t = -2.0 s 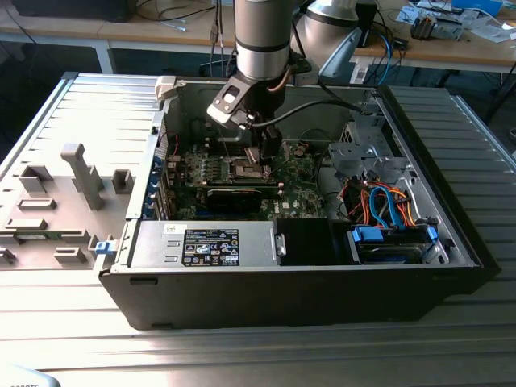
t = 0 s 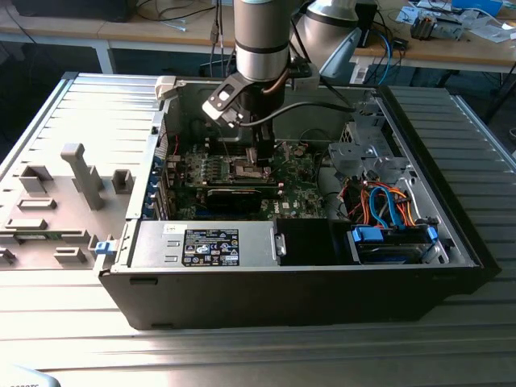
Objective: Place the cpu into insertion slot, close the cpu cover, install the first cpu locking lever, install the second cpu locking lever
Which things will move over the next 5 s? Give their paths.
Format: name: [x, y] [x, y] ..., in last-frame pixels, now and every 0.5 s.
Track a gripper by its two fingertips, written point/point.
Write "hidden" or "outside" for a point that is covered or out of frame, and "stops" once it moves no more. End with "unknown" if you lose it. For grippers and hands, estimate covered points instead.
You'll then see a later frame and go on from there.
silver CPU chip: [259, 155] [259, 155] [257, 155] [253, 155] [250, 154] [248, 153] stops
gripper: [262, 165]/[259, 149] [261, 165]/[259, 149] [261, 165]/[258, 149] [256, 165]/[253, 149] [252, 164]/[250, 149] [250, 163]/[248, 147] stops

